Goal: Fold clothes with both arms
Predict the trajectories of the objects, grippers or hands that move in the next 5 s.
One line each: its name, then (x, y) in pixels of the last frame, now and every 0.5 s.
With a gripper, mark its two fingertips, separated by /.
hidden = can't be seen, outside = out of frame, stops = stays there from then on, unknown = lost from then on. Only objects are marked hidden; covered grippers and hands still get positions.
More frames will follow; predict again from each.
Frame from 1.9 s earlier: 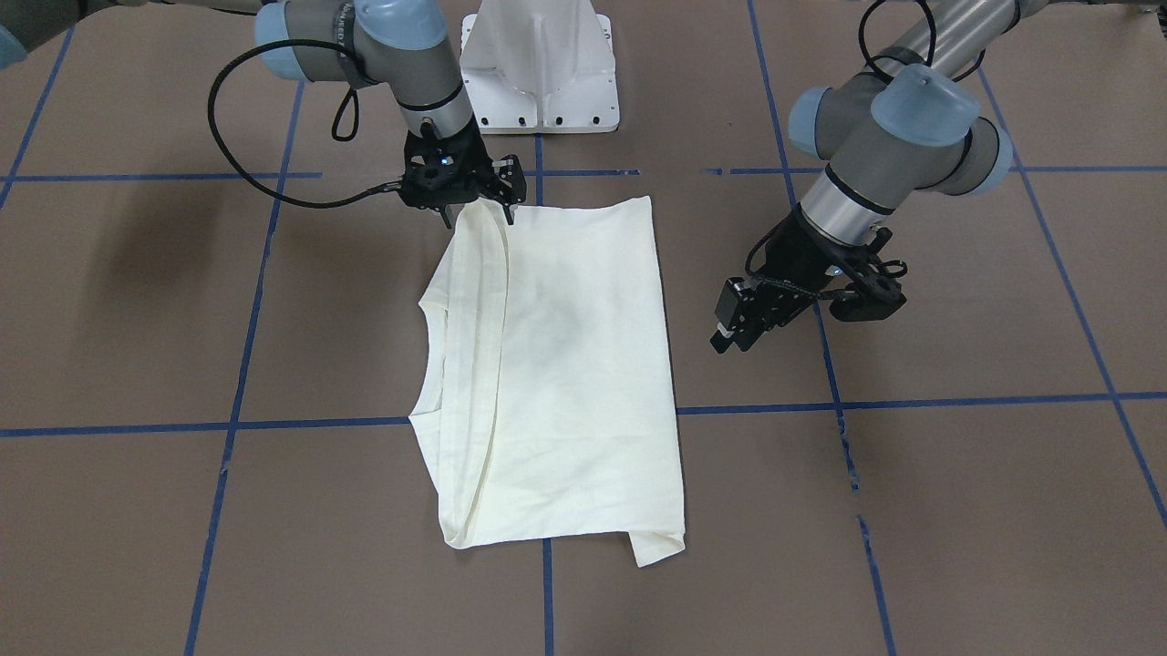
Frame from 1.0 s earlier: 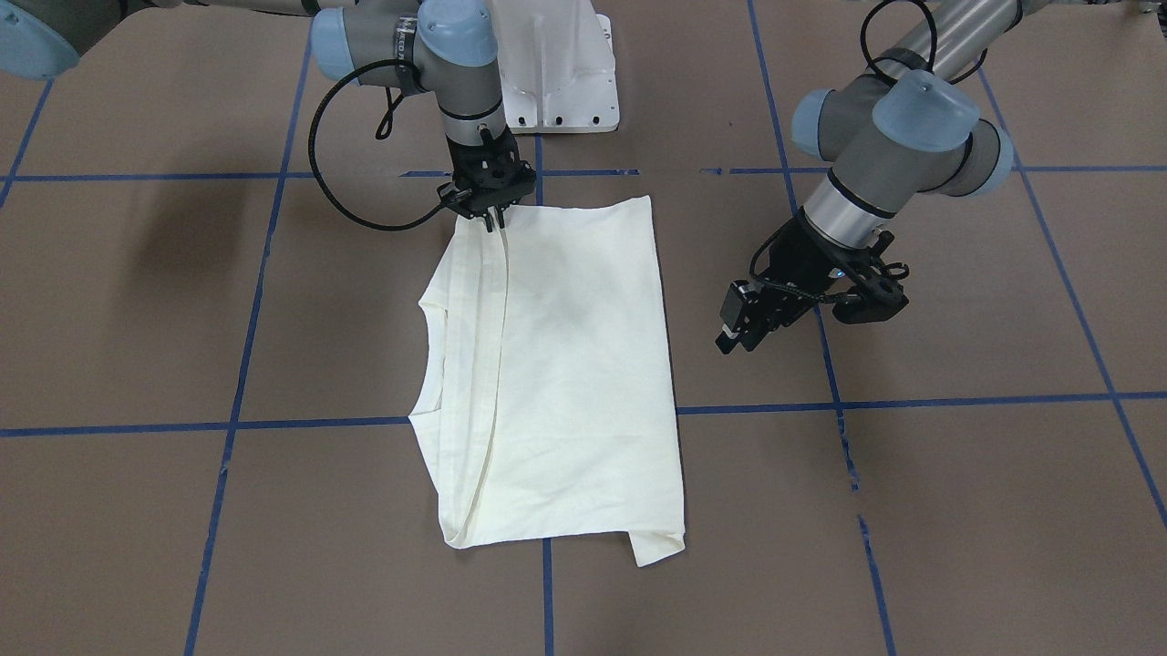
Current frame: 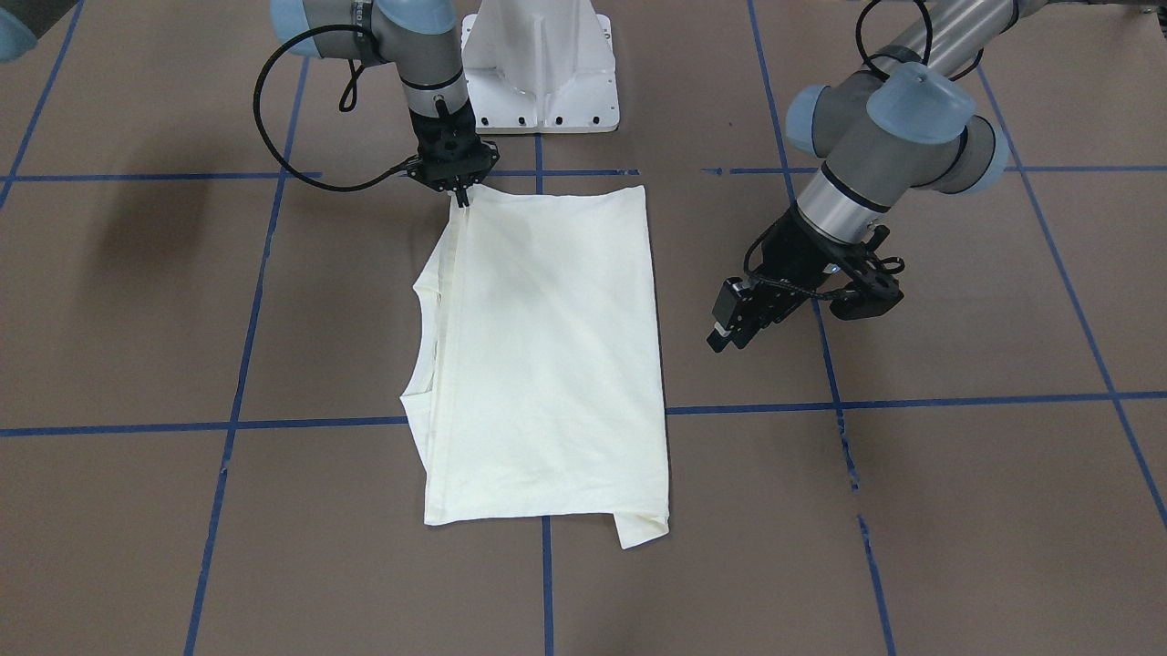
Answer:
robot's left gripper: (734, 344)/(713, 347) (734, 344)/(712, 347) (732, 330)/(711, 331) (750, 304)/(730, 304) (752, 301)/(732, 301) (753, 298)/(732, 298) (754, 295)/(733, 296) (754, 294)/(734, 295) (754, 291)/(734, 292) (746, 283)/(726, 285) (678, 222)/(655, 229)
robot's right gripper: (463, 205)/(463, 205) (483, 196)/(447, 201) (502, 194)/(448, 185) (496, 214)/(455, 188) (498, 215)/(459, 187) (493, 219)/(454, 191) (490, 223)/(453, 196) (484, 221)/(461, 204) (476, 212)/(474, 211) (469, 203)/(467, 202) (461, 198)/(460, 197)

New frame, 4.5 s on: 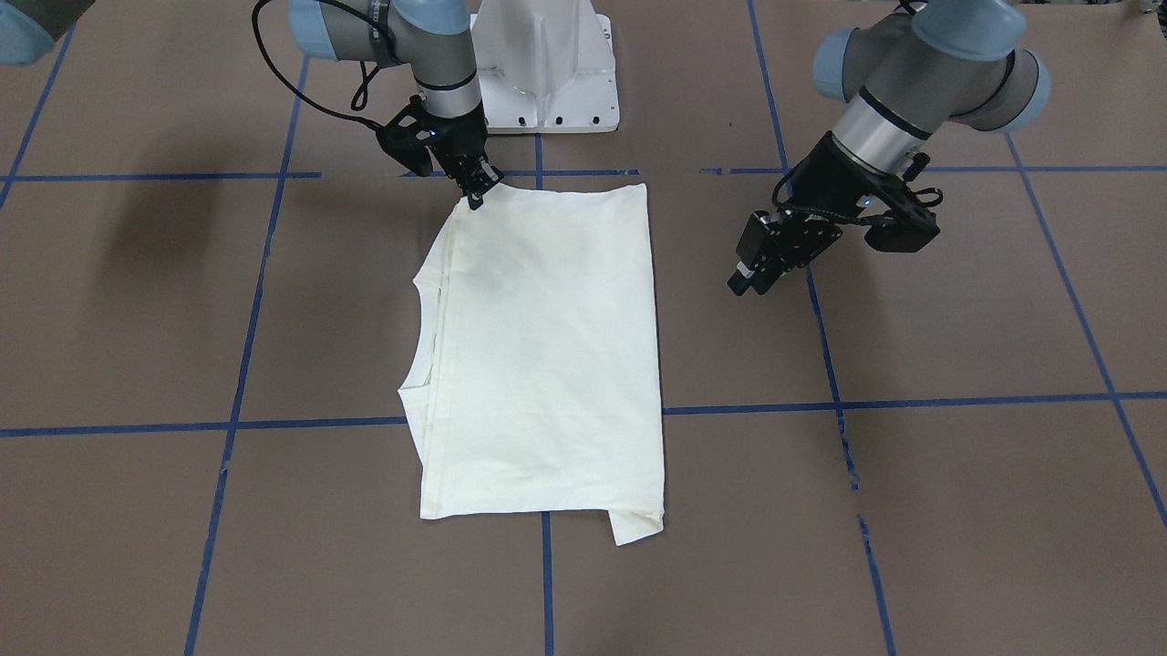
cream T-shirt: (542, 355) (540, 352) (538, 349) (536, 346) (533, 332) (530, 318) (527, 303) (532, 323) (537, 344) (540, 359) (541, 366)
robot's left gripper: (743, 280)/(723, 283) (673, 217)/(650, 225) (640, 180)/(616, 189) (639, 184)/(616, 193) (627, 190)/(615, 195) (610, 179)/(608, 179) (585, 127)/(584, 128) (590, 131)/(589, 131) (628, 210)/(627, 210) (647, 296)/(645, 297) (657, 380)/(653, 381)
robot's right gripper: (467, 202)/(466, 200) (461, 198)/(460, 197) (461, 199)/(460, 197) (461, 199)/(459, 198) (462, 198)/(461, 197) (462, 196)/(460, 195) (449, 170)/(447, 169) (439, 192)/(437, 191) (442, 283)/(440, 281) (466, 363)/(464, 362) (470, 423)/(469, 421)

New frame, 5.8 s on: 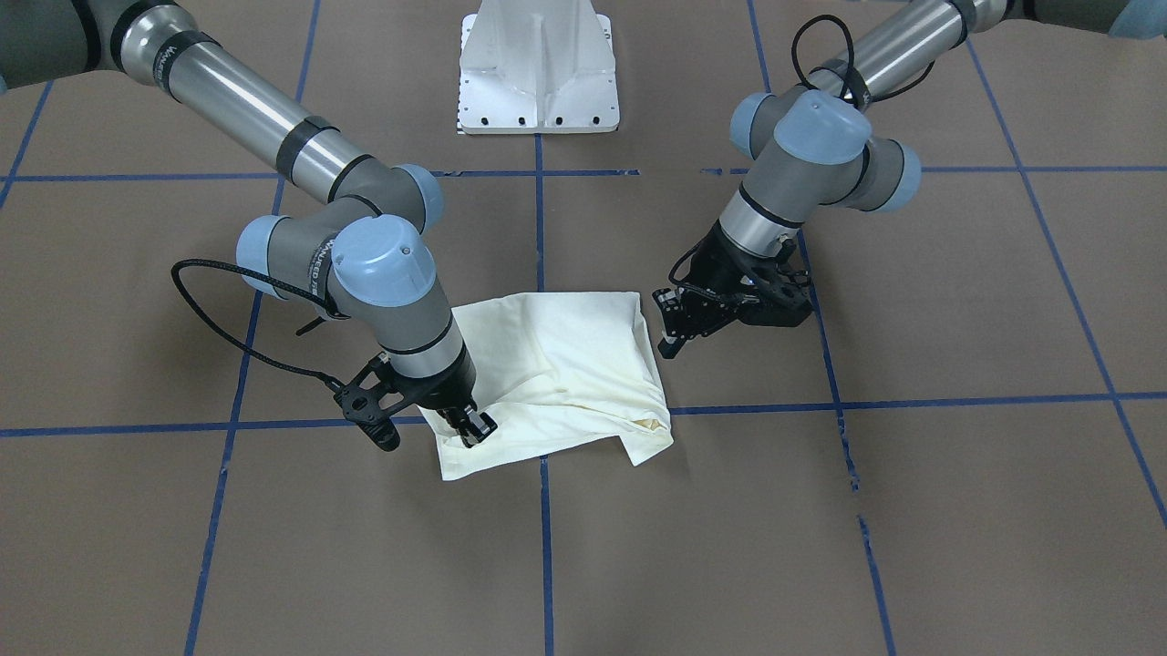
robot's left gripper: (666, 357)/(666, 357) (643, 336)/(643, 336) (632, 334)/(632, 334) (609, 311)/(608, 311) (587, 262)/(587, 262) (573, 232)/(573, 231) (602, 271)/(591, 268) (615, 285)/(591, 282) (606, 280)/(586, 277) (588, 276)/(582, 275) (576, 263)/(576, 263)

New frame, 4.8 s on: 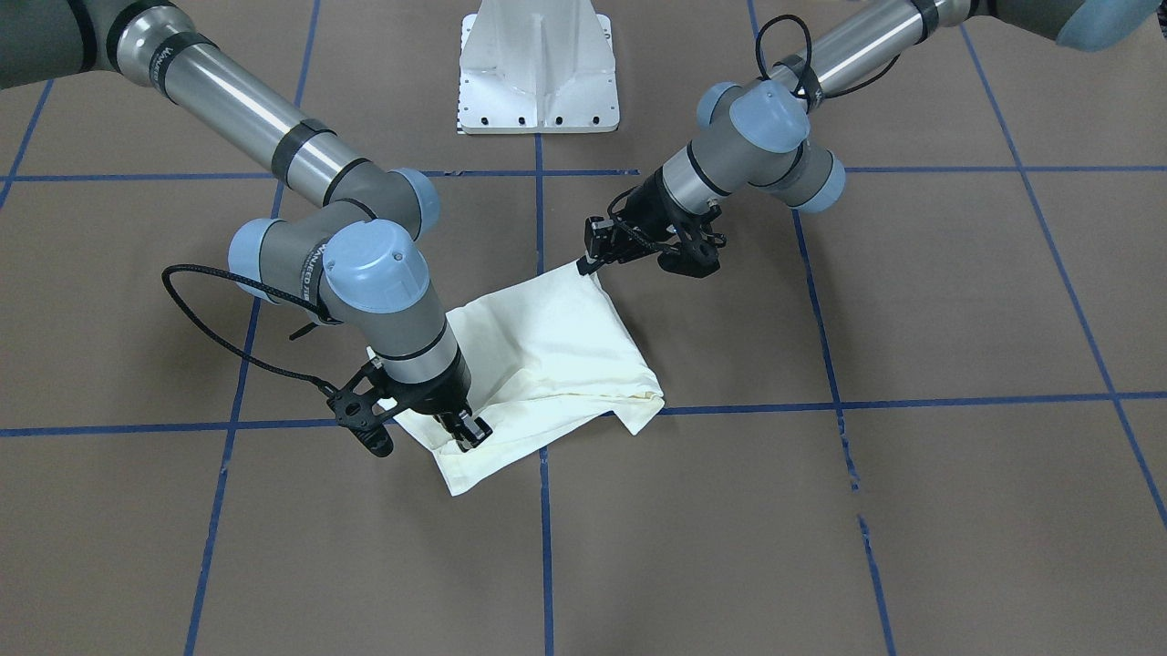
cream T-shirt: (523, 372) (520, 365) (516, 359) (513, 363) (511, 367) (507, 379) (502, 409) (496, 437) (485, 447) (473, 457) (469, 461)
robot's left gripper: (581, 271)/(580, 271) (568, 246)/(567, 246) (570, 238)/(567, 237) (611, 215)/(585, 206) (640, 221)/(614, 211) (643, 224)/(618, 215) (646, 226)/(621, 217) (648, 227)/(623, 219) (650, 227)/(623, 219) (720, 272)/(692, 265) (899, 317)/(861, 305)
robot's right gripper: (466, 445)/(464, 443) (461, 446)/(459, 444) (461, 448)/(458, 446) (482, 457)/(447, 431) (524, 397)/(474, 371) (505, 396)/(487, 389) (509, 438)/(507, 437) (475, 462)/(472, 461) (414, 497)/(402, 488) (292, 520)/(239, 489) (82, 495)/(11, 481)

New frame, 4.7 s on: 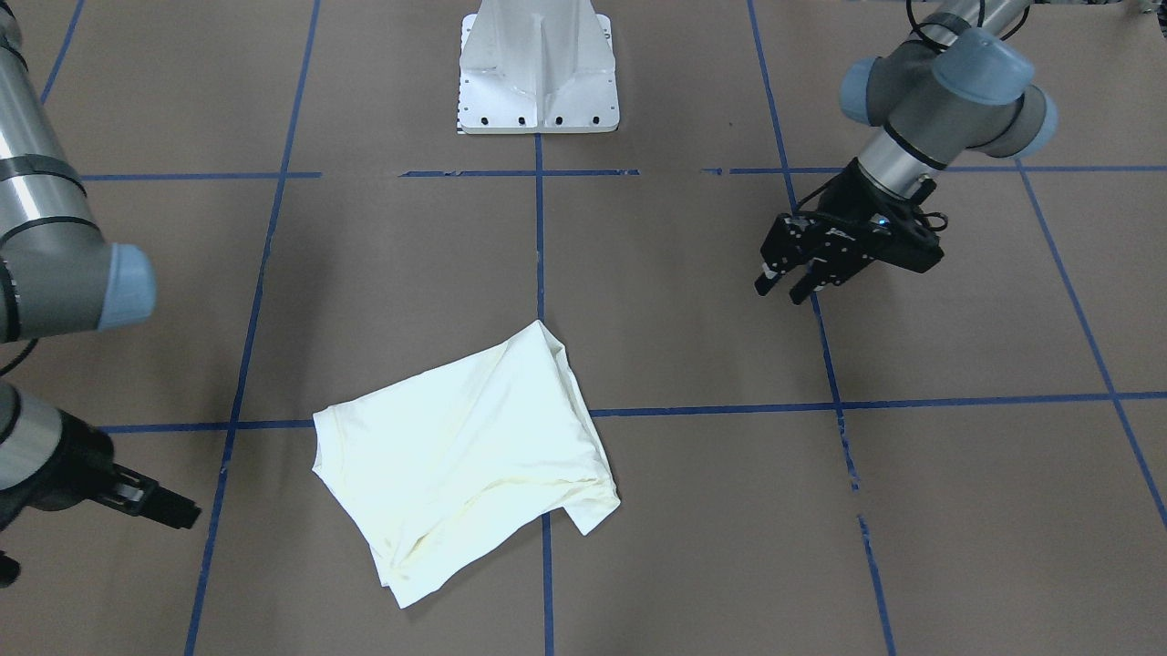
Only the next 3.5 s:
robot's left gripper: (773, 294)/(742, 286) (979, 321)/(937, 308) outside/(1117, 259) outside outside outside outside outside
robot's right gripper: (220, 517)/(158, 488) (10, 463)/outside outside outside outside outside outside outside

